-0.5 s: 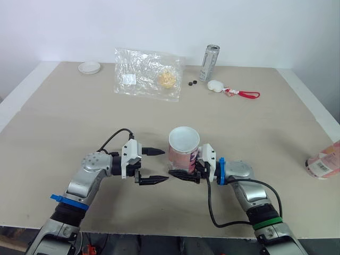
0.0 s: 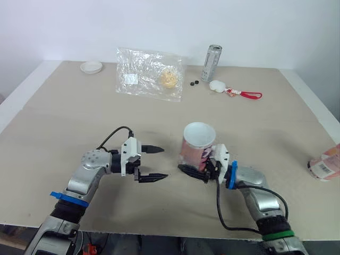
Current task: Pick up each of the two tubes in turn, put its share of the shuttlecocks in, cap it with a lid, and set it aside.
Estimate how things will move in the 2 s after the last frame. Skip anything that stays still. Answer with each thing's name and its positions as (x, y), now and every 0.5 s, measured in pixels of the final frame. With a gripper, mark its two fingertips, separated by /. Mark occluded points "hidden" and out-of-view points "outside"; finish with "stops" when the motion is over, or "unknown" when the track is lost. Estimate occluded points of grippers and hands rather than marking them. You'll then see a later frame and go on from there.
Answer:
pink shuttlecock tube with white lid: (197, 147) (264, 142) (295, 142) (293, 145) (291, 148)
left gripper: (164, 150)/(168, 175) (169, 148)/(173, 173) (172, 147)/(176, 172) stops
right gripper: (178, 166)/(187, 146) (236, 152)/(256, 144) (261, 149)/(288, 147) (259, 155)/(287, 152) (258, 161)/(286, 157)

